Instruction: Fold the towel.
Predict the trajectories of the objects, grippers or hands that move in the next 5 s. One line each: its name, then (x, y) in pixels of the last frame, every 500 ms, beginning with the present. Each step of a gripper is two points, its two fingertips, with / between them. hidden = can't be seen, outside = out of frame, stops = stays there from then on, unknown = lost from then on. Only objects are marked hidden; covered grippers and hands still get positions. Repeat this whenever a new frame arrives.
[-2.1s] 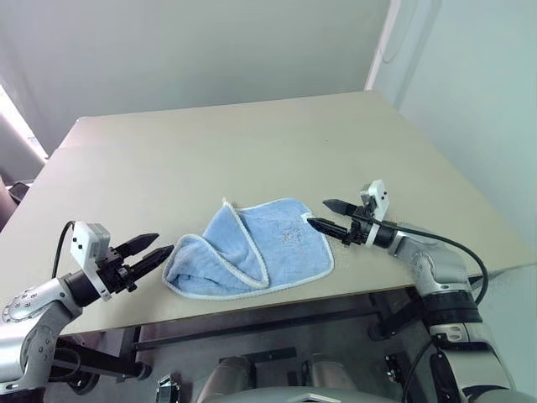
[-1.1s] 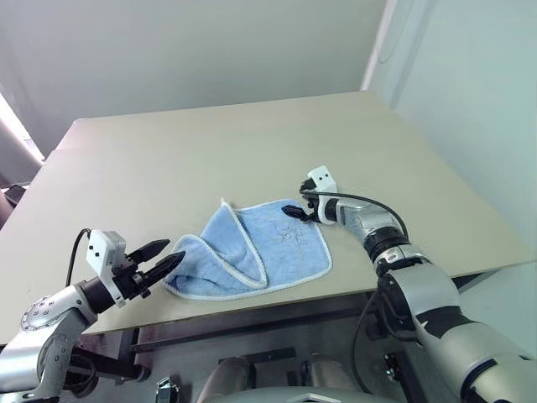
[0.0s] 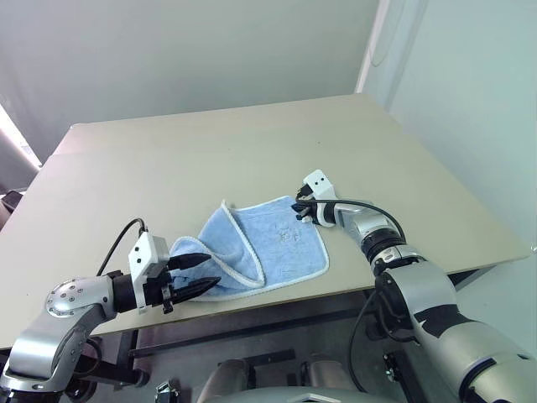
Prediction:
light blue towel: (248, 250) (248, 250) (248, 250) (248, 250) (240, 218) (234, 188) (237, 188) (238, 210) (237, 238) (238, 238) (242, 237)
left gripper: (211, 256)/(222, 278) (228, 265)/(236, 283) (242, 271)/(248, 283) (257, 278)/(260, 284) (189, 208)/(192, 212) (126, 149)/(128, 151) (137, 166)/(140, 168) (132, 205)/(136, 207) (122, 237)/(126, 239) (128, 226)/(132, 228) (129, 212)/(144, 217)
right gripper: (291, 206)/(296, 201) (292, 206)/(295, 202) (292, 206)/(295, 202) (292, 206)/(295, 202) (306, 177)/(309, 174) (320, 148)/(324, 147) (328, 152)/(332, 150) (339, 190)/(345, 188) (346, 228)/(351, 226) (340, 222)/(346, 220) (328, 214)/(342, 208)

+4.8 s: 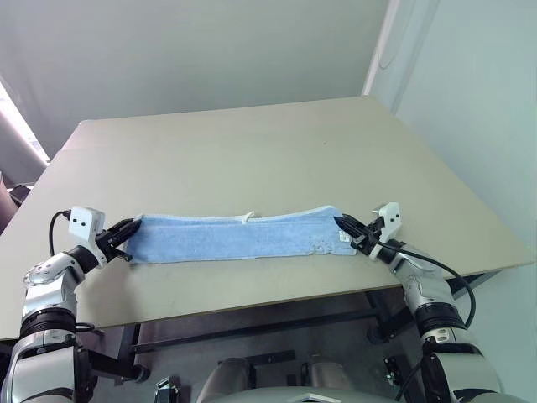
light blue towel: (242, 237) (242, 238) (242, 238) (243, 237) (249, 236) (256, 235) (294, 236) (291, 237) (285, 239) (284, 240) (279, 242)
left gripper: (138, 218)/(142, 220) (126, 209)/(151, 219) (154, 228)/(174, 245) (176, 240)/(192, 262) (178, 237)/(194, 259) (180, 233)/(196, 255) (182, 233)/(197, 254) (183, 233)/(198, 254) (182, 236)/(198, 256) (181, 231)/(199, 250) (182, 237)/(200, 250)
right gripper: (333, 217)/(338, 215) (327, 214)/(346, 207) (343, 230)/(354, 236) (350, 241)/(357, 253) (352, 236)/(357, 243) (354, 232)/(357, 233) (380, 222)/(382, 224) (329, 225)/(332, 224) (300, 237)/(305, 222) (287, 233)/(297, 217) (282, 236)/(293, 215)

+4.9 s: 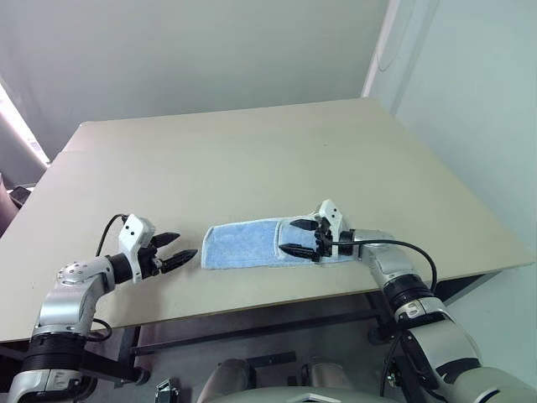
light blue towel: (279, 242) (279, 242) (284, 241) (284, 241) (245, 243) (218, 244) (234, 243) (247, 242) (248, 242) (251, 242) (254, 242)
left gripper: (180, 235)/(198, 249) (189, 243)/(208, 253) (211, 249)/(223, 252) (224, 254)/(230, 253) (190, 251)/(193, 251) (174, 248)/(177, 247) (213, 245)/(216, 245) (247, 243)/(250, 247) (259, 229)/(260, 246) (264, 229)/(267, 249) (268, 231)/(273, 254)
right gripper: (279, 246)/(289, 222) (297, 198)/(305, 186) (296, 199)/(305, 193) (298, 204)/(309, 199) (307, 230)/(317, 217) (312, 251)/(321, 233) (314, 254)/(326, 237) (315, 254)/(330, 239) (317, 253)/(333, 238) (316, 249)/(331, 234) (314, 245)/(329, 229)

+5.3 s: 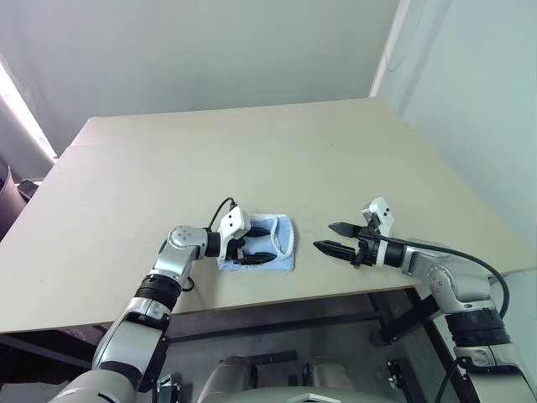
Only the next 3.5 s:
light blue towel: (256, 243) (253, 241) (249, 241) (244, 239) (244, 228) (239, 183) (265, 184) (268, 186)
left gripper: (270, 233)/(277, 256) (247, 214)/(251, 243) (216, 237)/(223, 264) (215, 240)/(224, 265) (211, 241)/(222, 266) (190, 254)/(205, 274) (179, 256)/(196, 275) (179, 252)/(195, 269)
right gripper: (313, 243)/(328, 226) (305, 232)/(315, 228) (282, 243)/(288, 247) (251, 238)/(266, 244) (262, 229)/(266, 230) (250, 177)/(254, 179) (272, 186)/(278, 190) (280, 185)/(292, 193)

